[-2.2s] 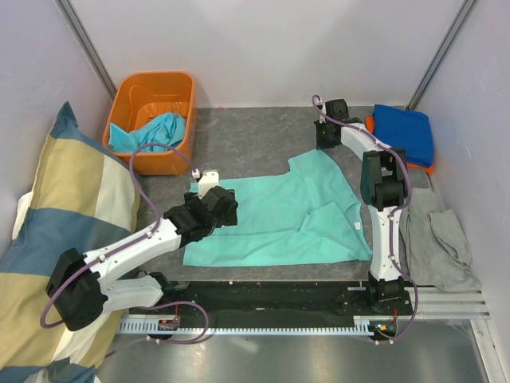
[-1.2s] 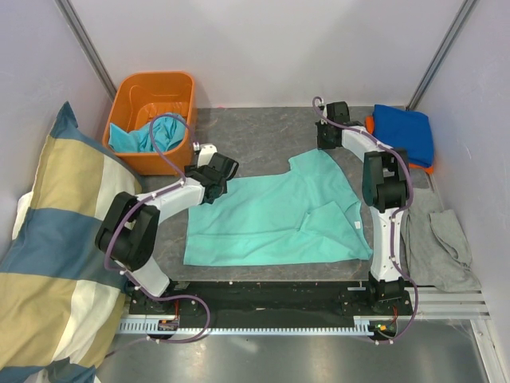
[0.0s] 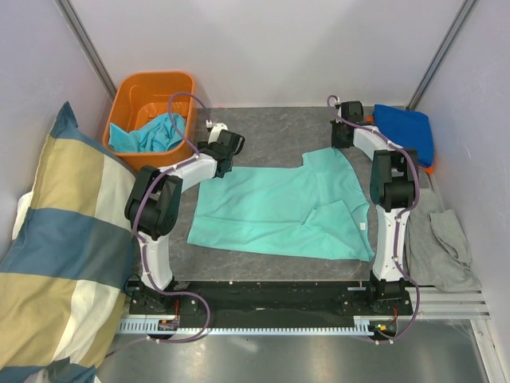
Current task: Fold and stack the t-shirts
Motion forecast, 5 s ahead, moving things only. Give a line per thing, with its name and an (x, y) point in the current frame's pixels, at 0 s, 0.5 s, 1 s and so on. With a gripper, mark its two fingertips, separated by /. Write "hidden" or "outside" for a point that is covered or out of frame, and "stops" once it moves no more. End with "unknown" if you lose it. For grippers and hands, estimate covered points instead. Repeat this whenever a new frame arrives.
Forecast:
mint green t-shirt: (288, 209) (288, 208) (288, 208) (288, 207) (288, 208) (287, 209) (287, 210) (284, 217) (281, 222) stops
robot's left gripper: (202, 166)/(219, 165) (204, 157)/(222, 156) (200, 163)/(216, 163) (203, 168)/(213, 167) (209, 169)/(209, 169) (206, 165)/(206, 165) (205, 173)/(205, 173) (199, 180)/(199, 180) (195, 196)/(195, 196) (192, 199)/(192, 199) (191, 208)/(191, 208)
robot's right gripper: (336, 147)/(336, 147) (339, 147)/(339, 147) (339, 147)/(339, 147) (339, 147)/(339, 147) (339, 147)/(339, 147) (349, 159)/(349, 159) (355, 157)/(355, 157) (360, 178)/(360, 178) (353, 205)/(353, 205) (355, 209)/(355, 209) (354, 216)/(354, 216)

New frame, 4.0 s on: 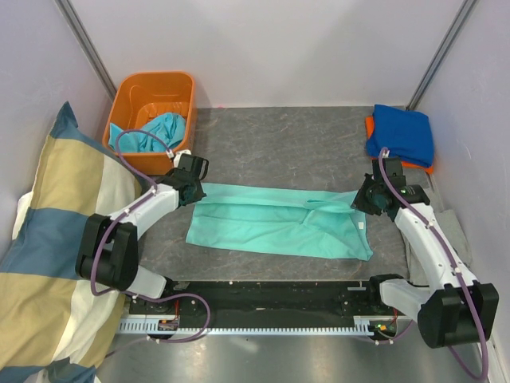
robot's left gripper: (195, 196)/(195, 196) (192, 199)/(192, 199) (191, 208)/(191, 208) (180, 219)/(190, 212) (188, 206)/(206, 197) (193, 197)/(212, 189) (189, 197)/(209, 190) (209, 170)/(233, 167) (273, 149)/(287, 158) (308, 184)/(318, 199) (313, 177)/(325, 193)
robot's right gripper: (353, 205)/(353, 205) (355, 209)/(355, 209) (354, 216)/(354, 216) (349, 214)/(363, 222) (338, 204)/(354, 213) (325, 202)/(341, 210) (322, 195)/(337, 203) (321, 177)/(337, 184) (340, 146)/(360, 155) (341, 158)/(362, 168) (341, 162)/(362, 171)

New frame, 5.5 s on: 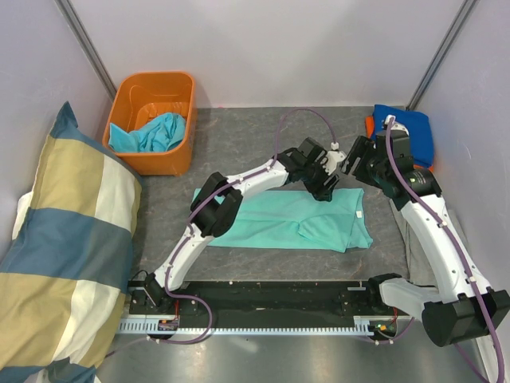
mint green t-shirt: (280, 219) (280, 214) (273, 191) (241, 181) (241, 186) (238, 193) (237, 197) (242, 198) (259, 202) (270, 202) (270, 196)
robot's left gripper: (323, 188)/(331, 200) (326, 195)/(326, 195) (298, 148)/(298, 148) (237, 134)/(237, 134) (237, 138)/(239, 138) (221, 146)/(242, 139) (219, 151)/(241, 145) (217, 138)/(239, 134) (208, 144)/(231, 141) (206, 159)/(230, 156) (206, 171)/(231, 168)
robot's right gripper: (341, 165)/(363, 173) (342, 167)/(363, 176) (341, 172)/(362, 182) (330, 198)/(348, 209) (295, 207)/(311, 218) (264, 203)/(279, 213) (260, 203)/(261, 203) (264, 204)/(264, 204) (283, 209)/(283, 209) (296, 211)/(296, 211) (292, 201)/(292, 201)

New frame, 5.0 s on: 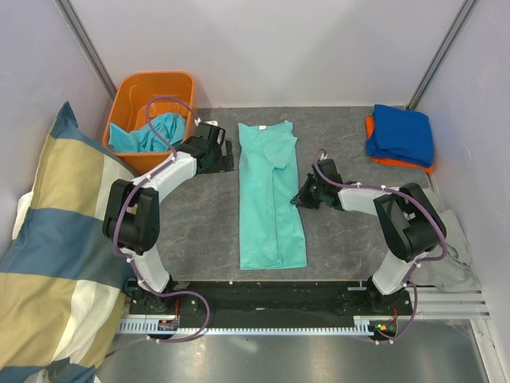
mint green t-shirt: (271, 196) (266, 190) (270, 188) (276, 187) stops
robot's left gripper: (207, 170)/(231, 168) (205, 180)/(230, 177) (207, 185)/(232, 181) (211, 188)/(235, 185) (215, 197)/(240, 194) (228, 228)/(253, 228) (238, 240)/(262, 239) (252, 250)/(271, 249) (256, 260)/(258, 260) (249, 260)/(266, 258) (237, 262)/(258, 258)
robot's right gripper: (293, 202)/(293, 202) (289, 196)/(289, 196) (291, 193)/(291, 193) (298, 190)/(298, 190) (294, 189)/(303, 196) (306, 209)/(320, 216) (314, 229)/(328, 236) (315, 234)/(329, 241) (314, 237)/(329, 244) (311, 240)/(325, 246) (309, 241)/(324, 247)

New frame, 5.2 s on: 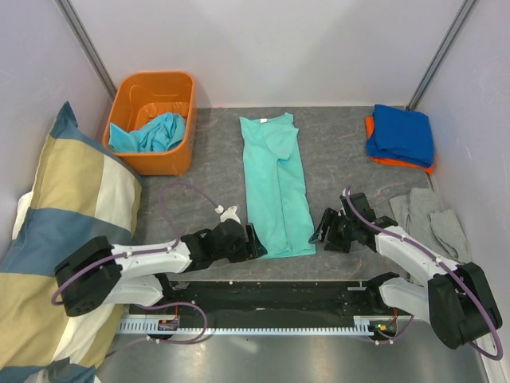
mint green t-shirt: (277, 187) (276, 187) (274, 189) (274, 189) (274, 191) (274, 187) (273, 172) (273, 167) stops
robot's left gripper: (249, 255)/(266, 251) (258, 254)/(260, 253) (254, 256)/(254, 255) (254, 255)/(255, 255) (255, 256)/(255, 256) (254, 245)/(254, 245) (257, 214)/(257, 214) (249, 182)/(249, 182) (253, 175)/(253, 175) (254, 172)/(254, 172) (217, 167)/(242, 162)
robot's right gripper: (309, 241)/(324, 247) (309, 240)/(324, 247) (305, 240)/(319, 246) (299, 246)/(311, 251) (305, 252)/(305, 252) (296, 235)/(296, 235) (280, 196)/(280, 196) (283, 171)/(283, 171) (290, 168)/(290, 168) (293, 166)/(294, 167) (316, 147)/(334, 155)

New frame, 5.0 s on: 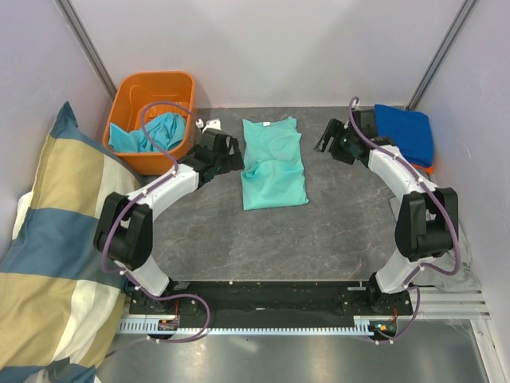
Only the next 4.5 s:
robot's left gripper: (217, 167)/(241, 162) (217, 196)/(241, 191) (236, 179)/(258, 175) (257, 172)/(276, 169) (256, 181)/(275, 177) (257, 173)/(277, 169) (243, 153)/(264, 149) (230, 162)/(251, 158) (237, 204)/(257, 199) (246, 207)/(262, 204)
robot's right gripper: (315, 149)/(333, 157) (311, 184)/(328, 191) (309, 186)/(326, 193) (309, 187)/(326, 195) (309, 189)/(326, 197) (309, 190)/(326, 198) (309, 189)/(326, 196) (308, 189)/(325, 197) (305, 196)/(320, 203) (300, 194)/(313, 201)

